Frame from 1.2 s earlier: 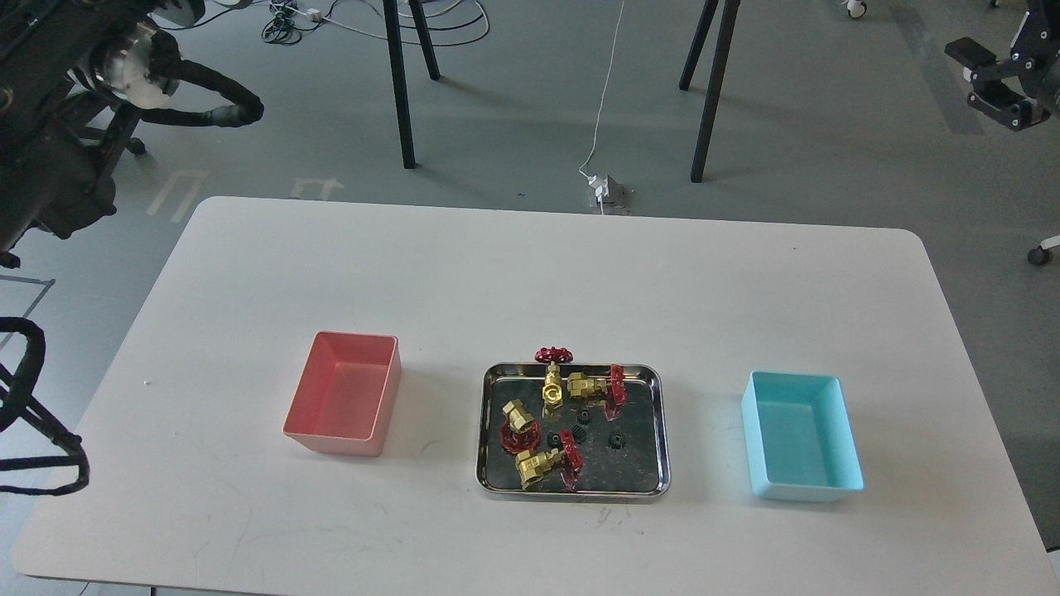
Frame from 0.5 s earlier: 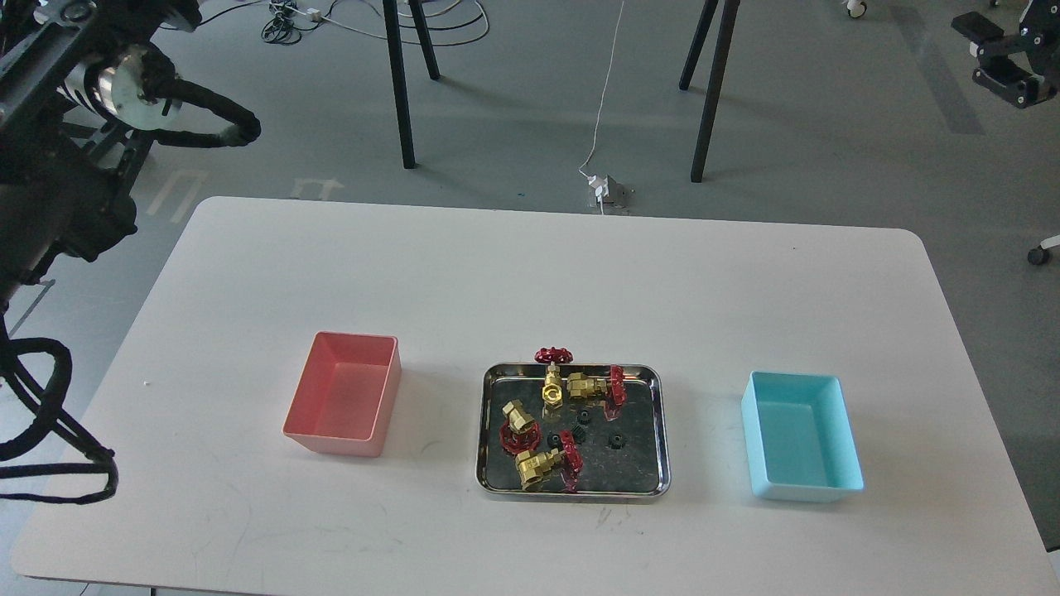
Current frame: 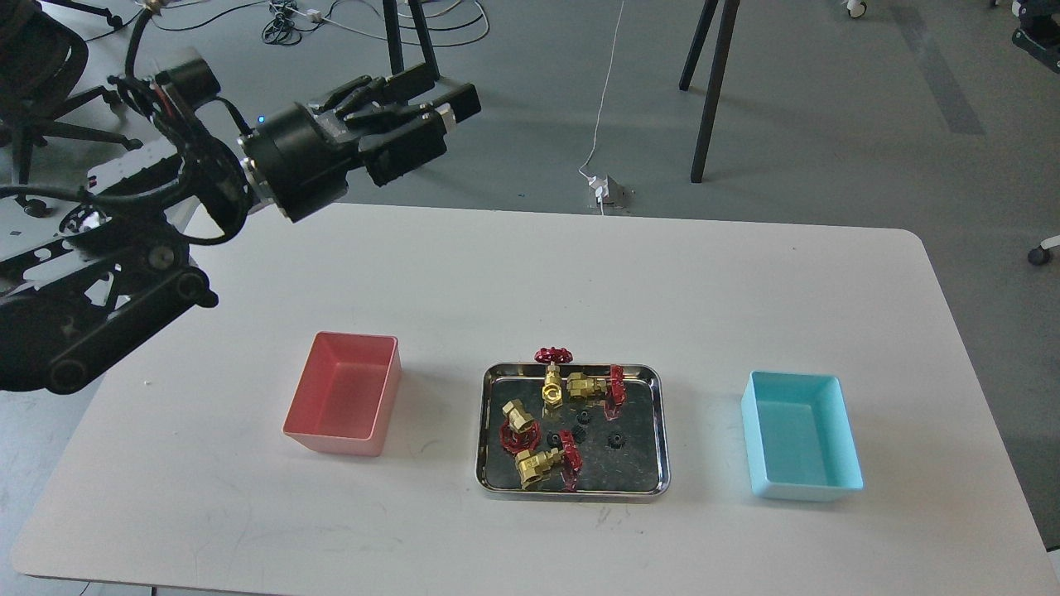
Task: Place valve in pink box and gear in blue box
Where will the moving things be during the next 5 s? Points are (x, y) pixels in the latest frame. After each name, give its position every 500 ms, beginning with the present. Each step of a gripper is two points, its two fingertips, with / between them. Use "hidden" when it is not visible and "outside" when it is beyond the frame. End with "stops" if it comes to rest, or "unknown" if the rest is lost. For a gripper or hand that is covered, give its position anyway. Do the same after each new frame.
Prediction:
brass valve with red handwheel: (520, 429) (520, 429) (520, 429) (522, 427) (522, 428) (489, 382) (400, 343) (350, 363) (358, 385) stops
robot's left gripper: (466, 97)/(423, 81) (531, 356)/(489, 304) (543, 417)/(498, 378) (559, 432)/(523, 402) (545, 412)/(531, 401) (535, 367)/(526, 360) (385, 292)/(375, 285) (354, 342)/(343, 337) (375, 350)/(325, 330) (266, 86)/(226, 114) outside
robot's right gripper: outside outside outside outside outside outside outside outside outside outside/(869, 66) (685, 356)/(733, 333)

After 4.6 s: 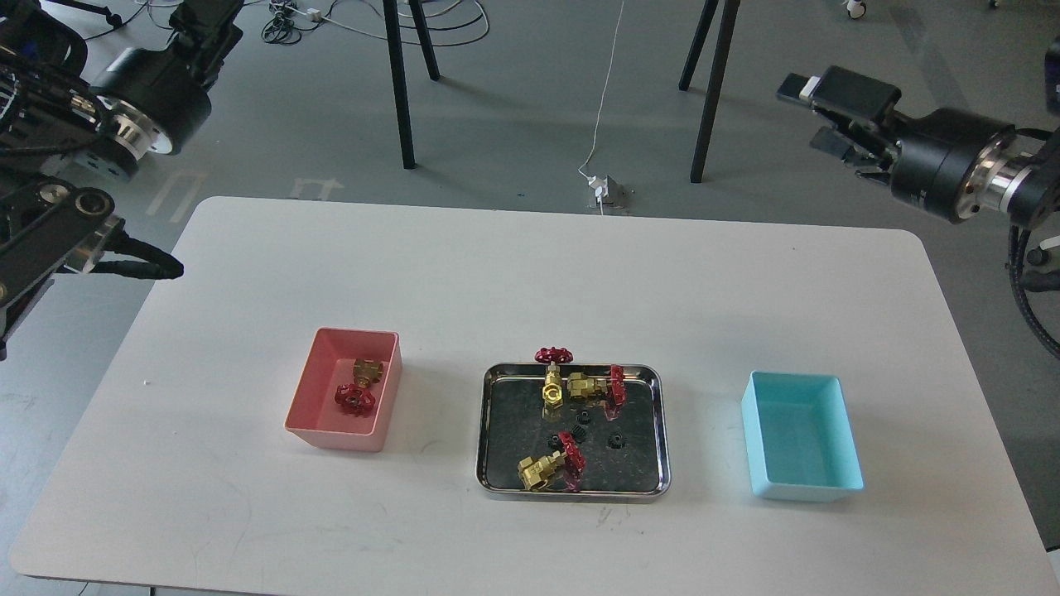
small black gear: (616, 440) (616, 440) (616, 440) (616, 440) (616, 440) hidden hidden hidden hidden (743, 415) (790, 437)
robot's left gripper: outside/(228, 40) outside outside outside outside outside outside outside outside outside outside
robot's right gripper: (783, 85)/(813, 132) (672, 423)/(713, 385) (617, 455)/(649, 406) (597, 478)/(624, 430) (600, 479)/(623, 433) (596, 475)/(613, 435) (607, 466)/(617, 437) (609, 457)/(615, 440) (608, 445)/(611, 437) (742, 411)/(748, 405) (785, 443)/(821, 417)

